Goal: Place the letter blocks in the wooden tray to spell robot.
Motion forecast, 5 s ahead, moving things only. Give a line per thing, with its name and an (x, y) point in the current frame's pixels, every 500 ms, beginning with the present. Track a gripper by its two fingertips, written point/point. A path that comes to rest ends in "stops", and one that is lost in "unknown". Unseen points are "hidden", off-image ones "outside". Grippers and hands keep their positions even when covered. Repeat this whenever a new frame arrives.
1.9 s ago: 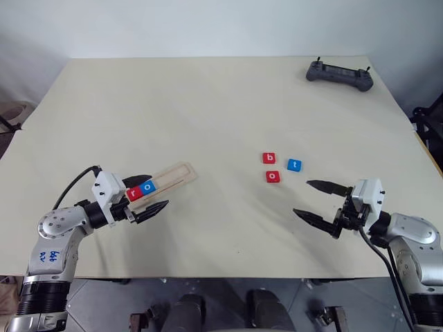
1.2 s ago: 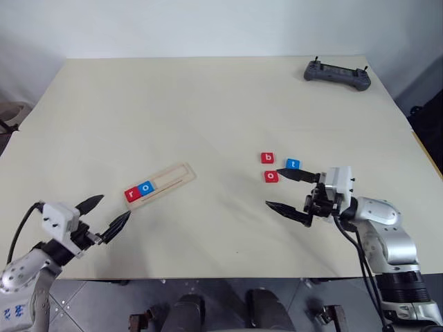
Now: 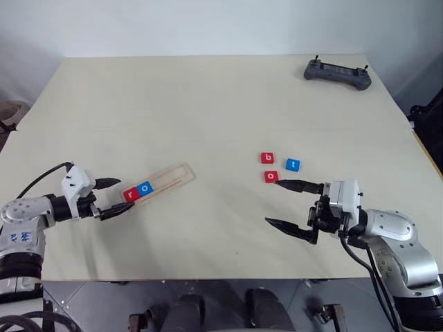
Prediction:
wooden tray: (159, 186) (159, 185) (163, 184) (213, 204) (231, 205) stops
red letter r block: (132, 194) (133, 193) (136, 192) (185, 203) (203, 201) stops
blue letter o block: (145, 188) (146, 187) (150, 186) (198, 201) (217, 202) stops
left gripper: (121, 181)/(135, 203) (129, 185)/(140, 209) (133, 185)/(143, 206) (184, 193)/(185, 219) (203, 192)/(201, 218) (198, 192)/(197, 219) (174, 182)/(178, 213) (163, 177)/(171, 209) (171, 178)/(180, 210) (174, 178)/(184, 209) (175, 176)/(186, 207)
right gripper: (274, 182)/(264, 218) (274, 183)/(263, 219) (273, 183)/(262, 219) (297, 197)/(285, 233) (315, 208)/(301, 244) (314, 206)/(299, 241) (337, 198)/(316, 223) (338, 177)/(316, 197) (320, 163)/(299, 181) stops

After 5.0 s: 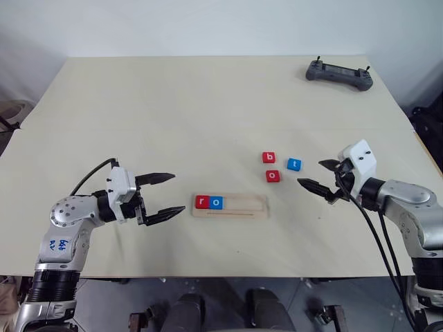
red letter r block: (202, 201) (202, 201) (198, 202) (194, 203) (193, 203) (194, 203) (196, 203) stops
blue letter o block: (216, 203) (216, 203) (212, 203) (208, 203) (207, 203) (208, 203) (210, 203) stops
red letter b block: (269, 158) (268, 157) (264, 156) (259, 155) (256, 154) (269, 155) (298, 188) (302, 205) stops
blue letter t block: (294, 165) hidden hidden hidden (284, 161) (284, 161) (287, 162) stops
left gripper: (175, 176)/(186, 207) (175, 177)/(186, 208) (175, 179)/(186, 210) (174, 180)/(186, 211) (175, 179)/(186, 210) (176, 180)/(187, 210) (183, 180)/(192, 211) (191, 186)/(196, 219) stops
right gripper: (318, 162)/(297, 179) (298, 150)/(275, 163) (278, 146)/(258, 156) (266, 147)/(246, 159) (262, 149)/(249, 161) (275, 149)/(264, 161) (303, 181)/(293, 194) (306, 197)/(296, 210) (318, 200)/(297, 211) (336, 203)/(321, 227) (345, 195)/(337, 224)

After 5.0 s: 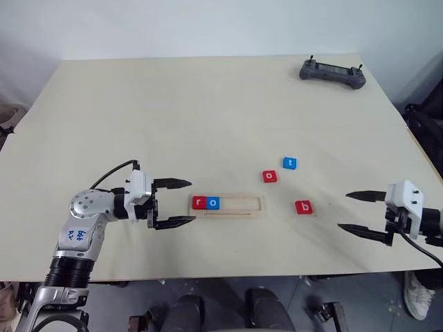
red letter b block: (303, 207) (305, 207) (304, 206) (288, 198) (243, 196) (230, 199) (229, 199) (228, 199) stops
left gripper: (192, 183)/(196, 217) (193, 184)/(196, 219) (193, 186)/(197, 222) (187, 187)/(192, 221) (181, 190)/(187, 225) (179, 193)/(186, 227) (179, 193)/(186, 227) (179, 193)/(186, 226) (179, 192)/(186, 225) stops
right gripper: (345, 195)/(337, 224) (310, 193)/(311, 222) (300, 195)/(303, 215) (285, 190)/(287, 206) (241, 189)/(241, 204) (227, 192)/(227, 209) (225, 191)/(224, 213) (224, 189)/(224, 218) (228, 196)/(228, 212) (233, 203)/(232, 205) (228, 201)/(228, 203)

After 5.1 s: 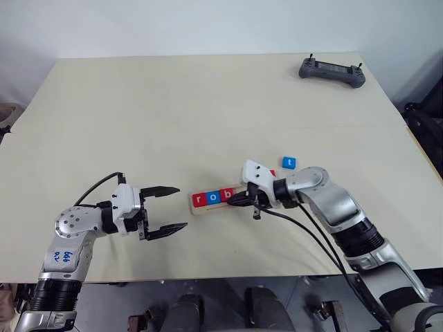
left gripper: (181, 190)/(188, 223) (182, 188)/(190, 222) (183, 187)/(190, 221) (186, 189)/(192, 223) (183, 185)/(189, 219) (184, 182)/(191, 214) (186, 178)/(192, 210) (190, 177)/(196, 210) (190, 171)/(197, 204) (191, 168)/(199, 201) (189, 171)/(196, 204)
right gripper: (228, 200)/(227, 203) (247, 170)/(247, 173) (244, 183)/(244, 185) (246, 183)/(246, 186) (260, 177)/(260, 180) (288, 170)/(279, 180) (316, 164)/(297, 180) (308, 162)/(288, 180) (313, 168)/(292, 184) (311, 168)/(290, 184) (293, 168)/(272, 181)

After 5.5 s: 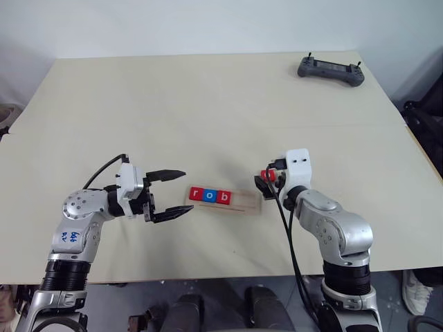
red letter o block: (268, 175) (284, 184) (303, 196) (306, 208) (304, 212) (306, 212) (305, 212) (304, 211) (291, 206) (244, 187) (242, 192)
left gripper: (186, 174)/(194, 206) (187, 175)/(195, 207) (188, 176)/(196, 208) (192, 178)/(199, 210) (194, 178)/(200, 210) (193, 179)/(200, 212) (194, 189)/(197, 225) (194, 189)/(196, 225) (192, 188)/(196, 224) (190, 187)/(194, 221) (188, 186)/(194, 220)
right gripper: (274, 167)/(254, 177) (288, 177)/(272, 188) (308, 189)/(296, 201) (314, 201)/(299, 215) (318, 205)/(295, 222) (326, 198)/(320, 228) (318, 190)/(321, 222) (298, 195)/(304, 223) (288, 199)/(291, 214) (246, 180)/(243, 195) (244, 185)/(240, 200)

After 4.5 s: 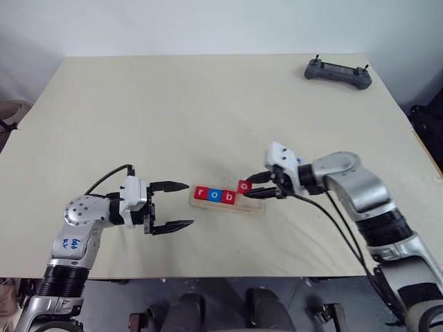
red letter o block: (244, 187) (242, 192) (242, 198) (239, 198) (241, 199) (242, 199) (242, 199) (240, 199) stops
left gripper: (190, 187)/(194, 221) (188, 186)/(194, 220) (188, 185)/(194, 219) (188, 185)/(194, 219) (189, 184)/(195, 219) (189, 184)/(195, 219) (193, 179)/(198, 213) stops
right gripper: (246, 180)/(243, 195) (244, 185)/(240, 200) (242, 190)/(239, 205) (240, 189)/(237, 207) (250, 187)/(247, 203) (294, 178)/(284, 194) (338, 180)/(313, 194) (313, 160)/(289, 172) (296, 153)/(278, 163) (295, 157)/(281, 167) (297, 163)/(285, 174)

